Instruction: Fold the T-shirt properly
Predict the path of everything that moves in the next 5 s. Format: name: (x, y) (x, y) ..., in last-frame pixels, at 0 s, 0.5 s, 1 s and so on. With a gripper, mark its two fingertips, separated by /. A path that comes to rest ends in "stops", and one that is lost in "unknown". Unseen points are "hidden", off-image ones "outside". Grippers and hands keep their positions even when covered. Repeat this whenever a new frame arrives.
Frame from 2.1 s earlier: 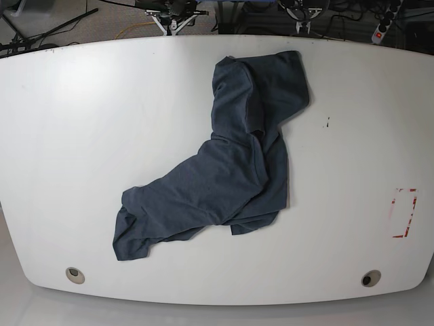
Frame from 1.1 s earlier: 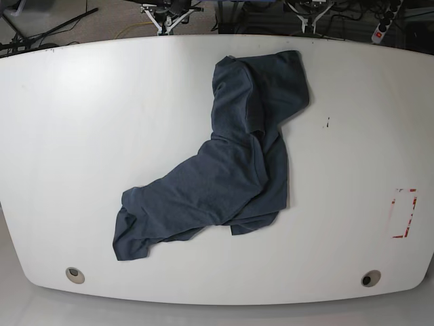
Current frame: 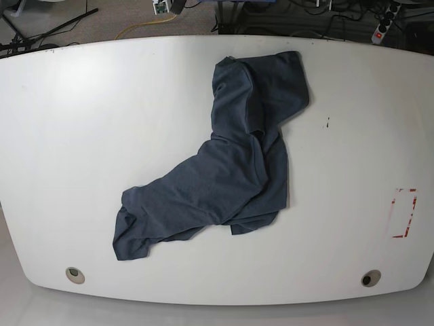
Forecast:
dark blue T-shirt: (221, 163) (221, 163) (221, 163) (221, 163) (221, 163) (221, 163) (221, 163) (221, 163) (220, 162) (212, 158) (204, 154)
robot's left gripper: outside (351, 1)/(329, 0) (382, 25)/(359, 25) (394, 64)/(370, 65) (391, 79)/(368, 79) (399, 81)/(375, 80) (401, 80)/(378, 80) (400, 78)/(377, 78) (393, 86)/(370, 87) (380, 125)/(357, 127) (332, 176)/(309, 177)
robot's right gripper: outside/(168, 1) (165, 3)/(154, 4) (148, 24)/(136, 24) (149, 65)/(137, 66) (193, 93)/(166, 99) (249, 101)/(224, 119) (267, 106)/(244, 123) (256, 119)/(240, 127) (222, 142)/(220, 143) (156, 159)/(154, 159) (133, 151)/(131, 152)

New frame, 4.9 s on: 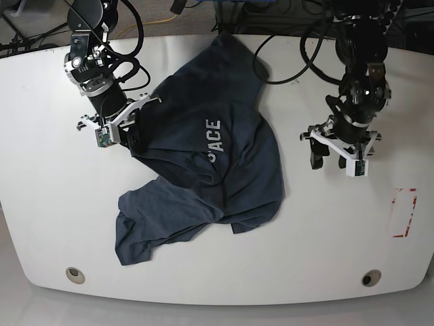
dark blue T-shirt: (205, 154) (200, 153) (199, 153) (207, 162) (222, 163) (231, 157) (233, 148) (233, 148) (233, 148) (234, 148) (237, 153)
robot's left gripper: (341, 172)/(318, 173) (303, 191)/(283, 193) (279, 198)/(261, 200) (289, 184)/(288, 184) (325, 153)/(324, 153) (346, 115)/(317, 109) (375, 157)/(344, 152) (358, 161)/(332, 159) (343, 151)/(326, 149) (336, 146)/(334, 145) (354, 153)/(352, 153)
robot's right gripper: (137, 150)/(135, 151) (131, 152)/(129, 153) (131, 153)/(129, 153) (109, 165)/(107, 165) (106, 176)/(104, 176) (108, 175)/(106, 175) (124, 174)/(122, 174) (125, 174)/(123, 174) (124, 172)/(122, 172) (124, 173)/(122, 173) (107, 173)/(105, 173)

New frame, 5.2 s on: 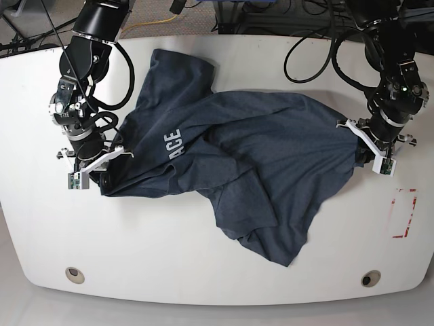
dark blue T-shirt: (238, 155) (225, 192) (235, 253) (221, 234) (212, 212) (223, 173) (232, 149) (235, 145) stops
robot's left gripper: (362, 166)/(360, 166) (377, 214)/(375, 214) (408, 283)/(407, 284) outside (389, 216)/(387, 215) (376, 141)/(375, 141) (386, 107)/(385, 107) (398, 108)/(376, 101) (418, 127)/(395, 122) (420, 134)/(397, 130) (423, 138)/(400, 134)
robot's right gripper: (106, 186)/(104, 186) (90, 239)/(89, 239) (79, 310)/(77, 310) outside (68, 229)/(66, 229) (80, 153)/(78, 153) (95, 117)/(93, 117) (112, 117)/(94, 116) (107, 160)/(84, 156) (112, 196)/(92, 191) (126, 199)/(107, 193)

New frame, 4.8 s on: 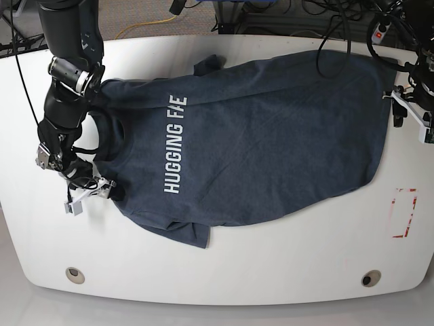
dark blue T-shirt: (237, 142) (237, 142) (236, 141) (237, 141) (238, 140) (239, 140) (236, 135) (234, 132) stops
robot's left gripper: (422, 134)/(399, 131) (431, 150)/(402, 148) (412, 181)/(385, 188) (380, 191)/(354, 196) (365, 189)/(353, 191) (374, 191)/(373, 191) (377, 161)/(375, 161) (387, 161)/(364, 156) (383, 181)/(362, 181) (369, 176)/(349, 178) (366, 175)/(348, 179)
robot's right gripper: (120, 198)/(101, 192) (131, 195)/(119, 192) (124, 190)/(123, 190) (124, 190)/(123, 190) (124, 190)/(123, 190) (117, 197)/(116, 197) (104, 185)/(103, 185) (109, 177)/(108, 177) (115, 177)/(114, 177) stops

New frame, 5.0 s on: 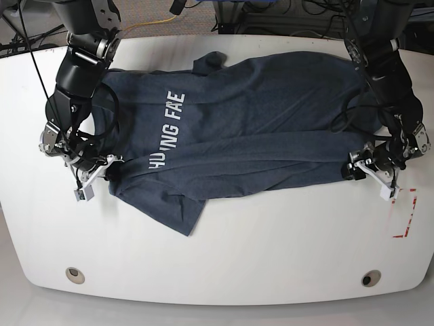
dark blue T-shirt: (233, 132) (233, 132) (236, 136) (244, 165) (261, 251) (271, 299) (246, 240) (233, 187) (235, 169) (235, 153) (235, 150)
robot's left gripper: (366, 175)/(348, 179) (354, 178)/(353, 178) (367, 194)/(366, 194) (386, 249)/(385, 249) outside outside (404, 251)/(403, 251) (392, 171)/(391, 171) (391, 134)/(390, 134) (390, 111)/(389, 110) (383, 133)/(382, 133)
robot's right gripper: (114, 177)/(114, 177) (115, 177)/(114, 177) (108, 193)/(107, 193) (108, 249)/(107, 249) outside outside (72, 252)/(71, 252) (91, 175)/(90, 175) (101, 127)/(100, 127) (105, 96)/(105, 96) (106, 105)/(106, 105)

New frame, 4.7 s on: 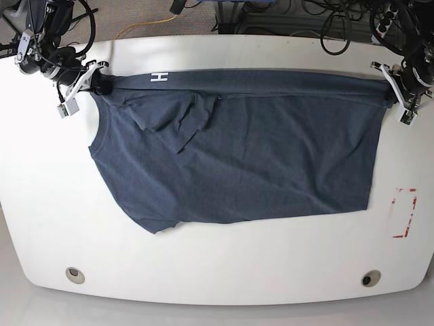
dark blue T-shirt: (235, 146) (235, 152) (235, 157) (235, 157) (235, 157) (235, 156) (234, 150) (237, 127) (243, 115) stops
robot's left gripper: (389, 106)/(389, 106) (383, 137)/(383, 136) (379, 141)/(373, 138) (391, 162)/(372, 154) (386, 126)/(367, 117) (379, 114)/(360, 107) (376, 101)/(364, 97) (393, 76)/(380, 70) (398, 79)/(385, 73) (403, 93)/(390, 87) (404, 94)/(391, 88)
robot's right gripper: (106, 93)/(106, 93) (105, 115)/(105, 115) (106, 129)/(105, 129) (100, 137)/(77, 139) (97, 111)/(79, 112) (109, 117)/(89, 118) (100, 106)/(98, 106) (97, 69)/(95, 70) (120, 65)/(92, 75) (142, 89)/(117, 102) (171, 76)/(148, 92)

